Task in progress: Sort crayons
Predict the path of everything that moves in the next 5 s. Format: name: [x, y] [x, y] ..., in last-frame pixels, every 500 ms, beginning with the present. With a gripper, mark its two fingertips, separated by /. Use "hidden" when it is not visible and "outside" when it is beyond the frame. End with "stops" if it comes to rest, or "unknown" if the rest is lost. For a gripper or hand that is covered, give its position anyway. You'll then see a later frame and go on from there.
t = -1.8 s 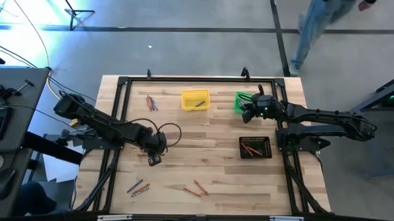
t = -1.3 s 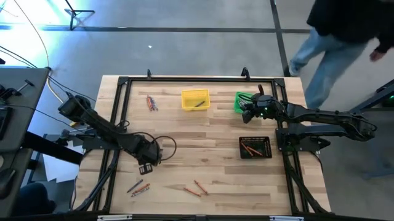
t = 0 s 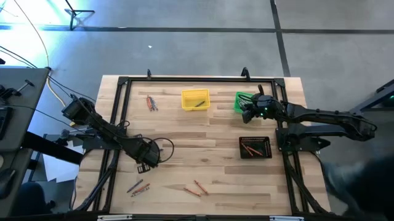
orange crayon: hidden hidden hidden hidden hidden [218, 115] [221, 115] [223, 115] [224, 115] [224, 115] [231, 114]
robot's left gripper: [142, 154]/[143, 157] [140, 158]/[141, 159] [148, 167]/[148, 167] [182, 123]/[182, 123] [200, 102]/[200, 102] [220, 119]/[220, 119] [221, 116]/[221, 116] [225, 117]/[225, 117] [225, 119]/[225, 119] [225, 117]/[225, 118] [222, 118]/[224, 124]
robot's right gripper: [241, 108]/[244, 106] [241, 108]/[244, 106] [241, 108]/[244, 106] [239, 106]/[242, 104] [238, 105]/[241, 103] [237, 106]/[240, 104] [228, 117]/[229, 113] [226, 120]/[226, 113] [221, 116]/[222, 110] [222, 112]/[222, 111] [229, 107]/[229, 107]

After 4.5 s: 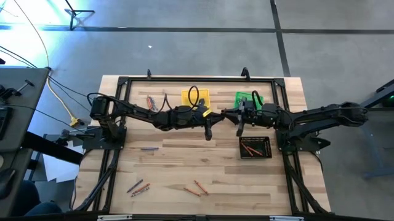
orange crayon: [224, 115] [231, 114] [248, 134] [248, 146] [248, 147] [250, 148] [250, 148] [250, 148] hidden [250, 148] [250, 148]
robot's left gripper: [225, 117]/[225, 118] [222, 118]/[224, 124] [218, 126]/[219, 131] [217, 130]/[218, 135] [200, 135]/[201, 140] [153, 149]/[155, 154] [152, 178]/[154, 183] [166, 174]/[167, 179] [170, 181]/[170, 187] [171, 186]/[171, 192] [167, 192]/[166, 198]
robot's right gripper: [222, 112]/[222, 111] [229, 107]/[229, 107] [248, 136]/[248, 136] [251, 146]/[252, 145] [243, 143]/[246, 138] [240, 127]/[244, 121] [242, 115]/[245, 110] [236, 126]/[240, 121] [223, 157]/[225, 151] [212, 175]/[214, 169] [204, 182]/[207, 176]

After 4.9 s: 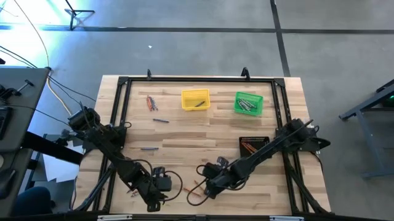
orange crayon: [201, 187] hidden hidden hidden hidden hidden [249, 144] stops
orange crayon: [192, 192] [192, 192] [192, 192] [192, 192] [192, 192] [192, 192] [192, 192] [192, 192] [192, 192] [192, 192] [198, 187]
robot's left gripper: [168, 191]/[167, 197] [163, 196]/[162, 203] [161, 198]/[160, 204] [161, 198]/[160, 204] [161, 198]/[160, 204] [170, 188]/[170, 195] [182, 180]/[182, 186] [187, 179]/[187, 186] [189, 176]/[189, 183] [192, 192]/[191, 197] [193, 190]/[192, 195]
robot's right gripper: [206, 180]/[208, 174] [199, 187]/[202, 181] [203, 183]/[206, 178] [208, 180]/[209, 178] [217, 170]/[217, 170] [243, 141]/[243, 141] [248, 141]/[248, 141] [249, 146]/[249, 146] [252, 155]/[253, 152] [243, 159]/[244, 155] [242, 166]/[243, 161]

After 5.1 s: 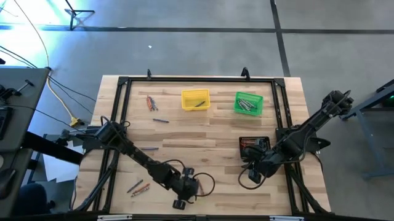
orange crayon: [200, 186] [209, 181] [218, 176] [225, 175] hidden hidden hidden hidden hidden hidden hidden
robot's left gripper: [194, 191]/[192, 197] [207, 182]/[204, 188] [210, 175]/[208, 180] [191, 180]/[189, 185] [175, 185]/[174, 190] [173, 187]/[173, 193] [172, 188]/[172, 194] [171, 189]/[171, 195] [171, 189]/[171, 195] [170, 191]/[169, 197] [168, 193]/[168, 199]
robot's right gripper: [242, 166]/[244, 162] [243, 165]/[244, 161] [241, 165]/[243, 161] [231, 174]/[233, 170] [230, 171]/[233, 168] [232, 170]/[235, 166] [246, 166]/[249, 163] [247, 166]/[250, 163] [242, 167]/[245, 164] [227, 164]/[231, 162] [228, 164]/[230, 162]

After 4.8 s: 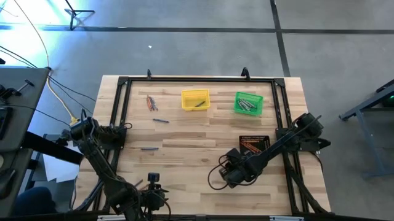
orange crayon: hidden hidden [215, 159] [215, 157] [214, 154] [214, 151] [217, 149] [218, 149] [217, 149] [217, 152] [216, 153]
robot's left gripper: [168, 193]/[168, 199] [168, 193]/[168, 199] [173, 190]/[174, 196] [192, 168]/[194, 173] [201, 156]/[204, 161] [208, 159]/[211, 164] [213, 154]/[215, 160] [217, 150]/[219, 157] [221, 150]/[224, 159] [222, 153]/[223, 154] [223, 155]/[223, 155]
robot's right gripper: [227, 164]/[230, 161] [230, 165]/[230, 165] [223, 163]/[223, 163] [209, 162]/[209, 162] [213, 166]/[213, 166] [212, 153]/[212, 153] [214, 149]/[214, 149] [214, 150]/[214, 149] stops

